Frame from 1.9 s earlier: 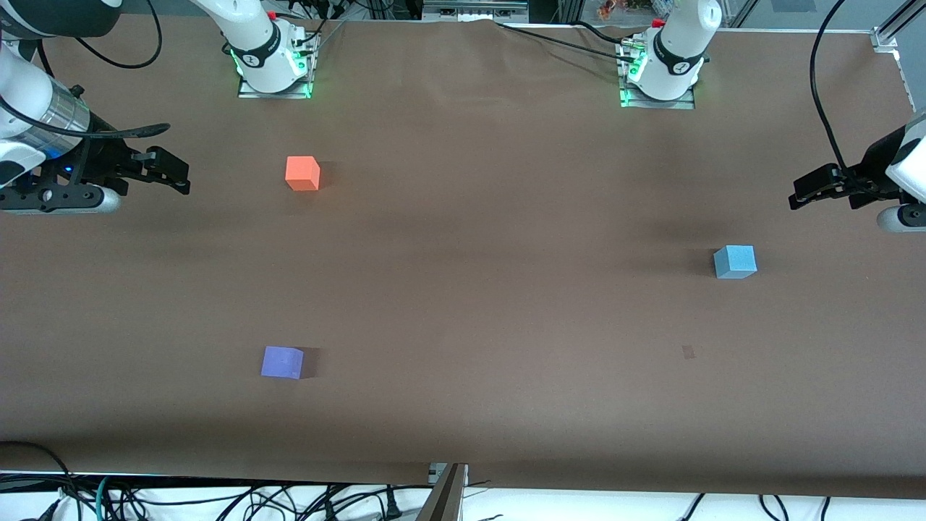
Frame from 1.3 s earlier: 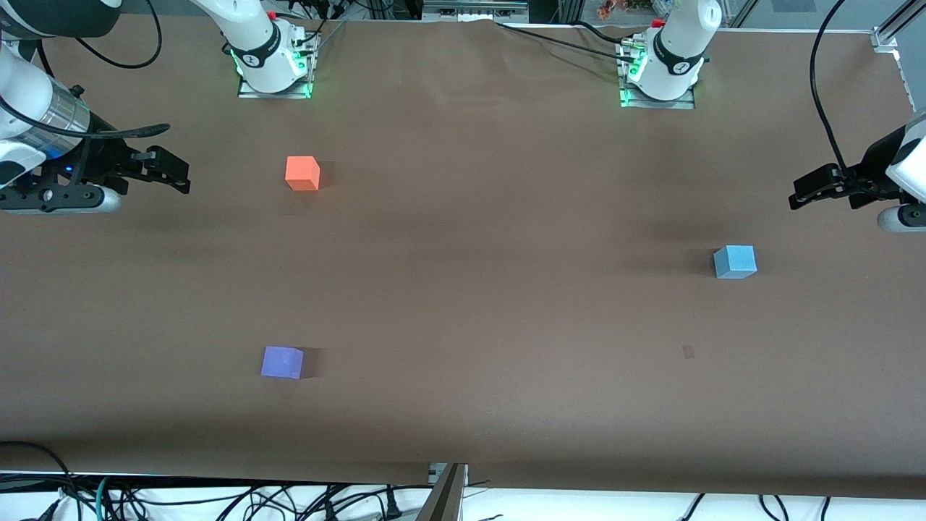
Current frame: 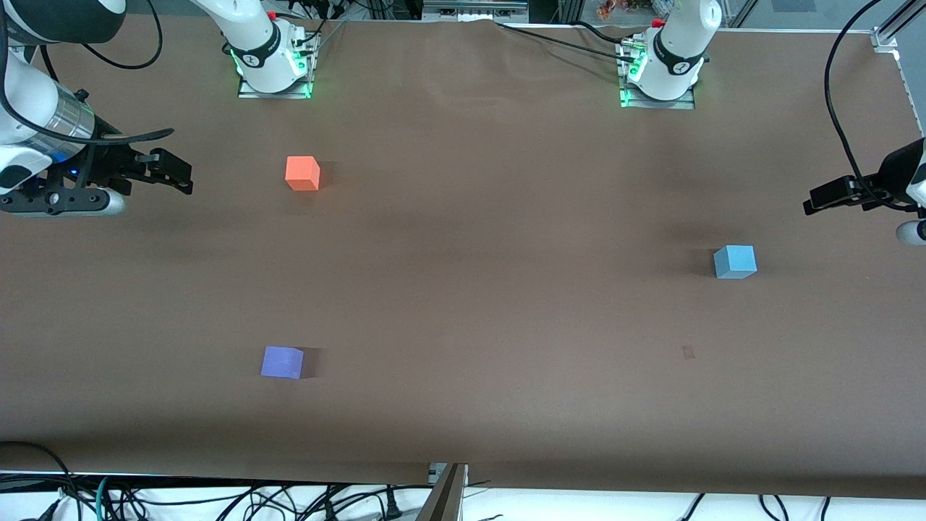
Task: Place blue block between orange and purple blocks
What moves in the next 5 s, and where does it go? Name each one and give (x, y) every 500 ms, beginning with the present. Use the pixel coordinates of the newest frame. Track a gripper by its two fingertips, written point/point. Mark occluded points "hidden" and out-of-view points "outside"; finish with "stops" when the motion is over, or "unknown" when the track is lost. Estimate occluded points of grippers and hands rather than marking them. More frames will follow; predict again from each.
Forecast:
light blue block: (735, 262) (735, 262) (735, 262) (735, 262) (735, 262) (735, 262) (735, 262) (740, 269) (688, 288) (553, 273) (477, 254)
robot's left gripper: (807, 209)/(860, 204) (804, 210)/(855, 204) (784, 243)/(829, 236) (749, 269)/(788, 268) (727, 257)/(764, 257) (719, 251)/(756, 252) (714, 252)/(750, 253) (725, 260)/(747, 260) (688, 279)/(711, 281) (537, 258)/(559, 262) (461, 239)/(482, 241)

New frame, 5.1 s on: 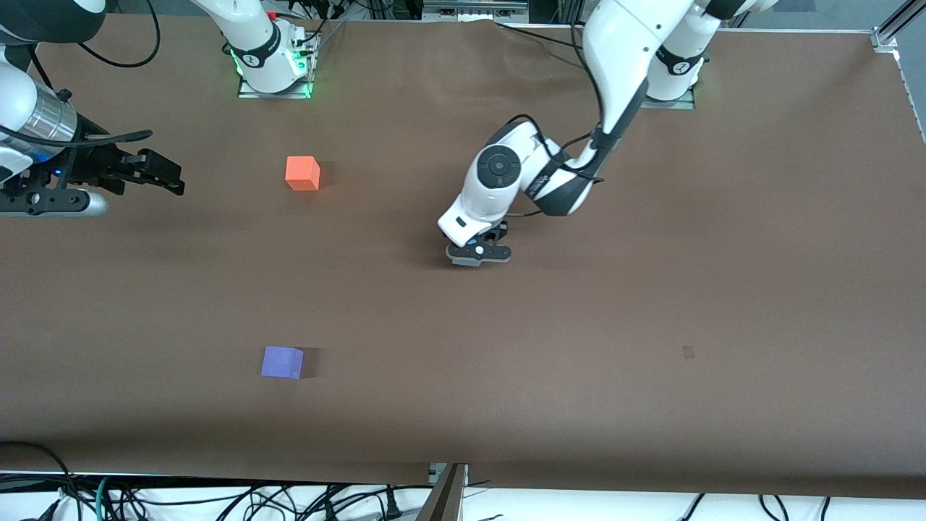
robot's left gripper: (456, 237)/(477, 239) (453, 249)/(484, 245) (520, 269)/(563, 257) (692, 263)/(741, 253) (769, 213)/(821, 203) (762, 205)/(814, 198) (775, 209)/(827, 202) (784, 214)/(836, 207) stops

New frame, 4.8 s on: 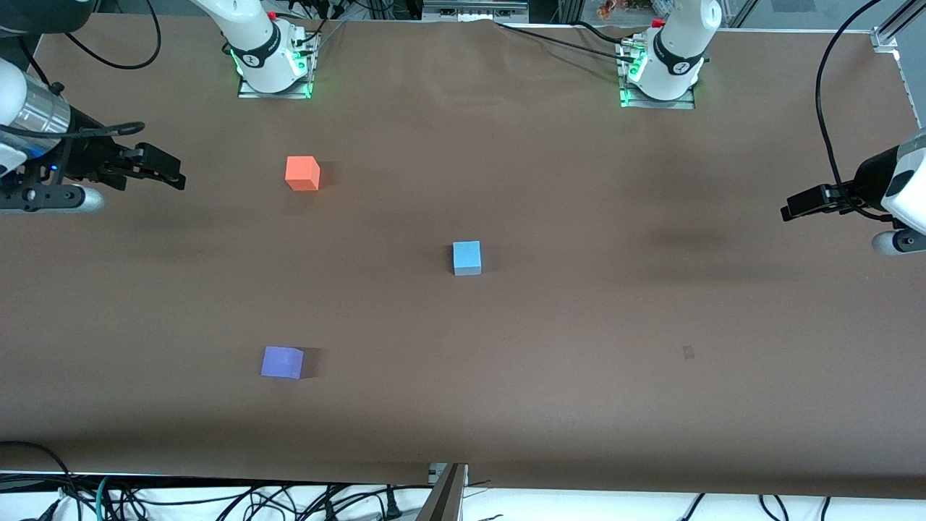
light blue block: (466, 258) (466, 258) (466, 258) (465, 259) (460, 264) (455, 270) (421, 275) (331, 281) (291, 275) (293, 265) (294, 262)
robot's right gripper: (128, 185)/(181, 184) (138, 187)/(192, 185) (306, 224)/(355, 221) (421, 250)/(461, 250) (452, 247)/(489, 246) (458, 256)/(485, 255) (397, 278)/(422, 279) (296, 282)/(321, 285) (281, 267)/(303, 270) (279, 258)/(308, 261) (247, 252)/(290, 253)

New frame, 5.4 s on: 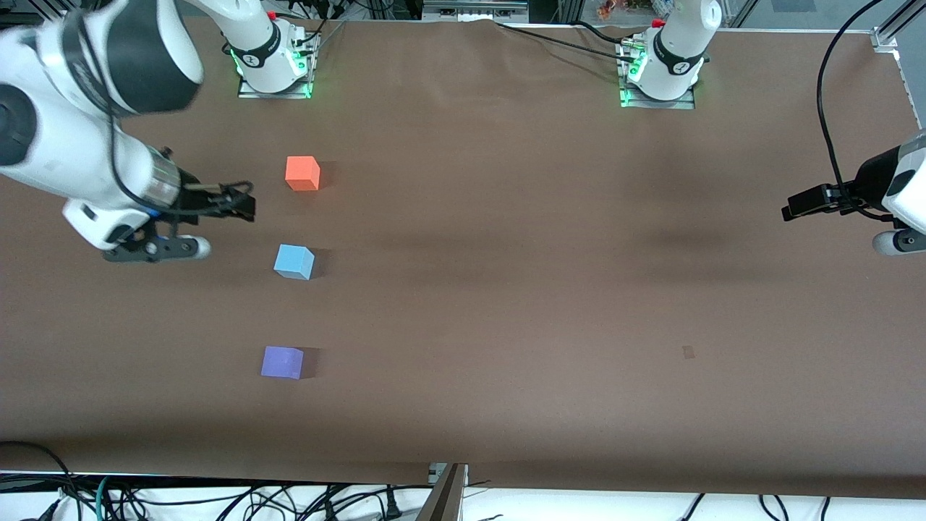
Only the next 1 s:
robot's right gripper: (200, 220)/(251, 216) (139, 172)/(191, 169) (129, 174)/(184, 172)

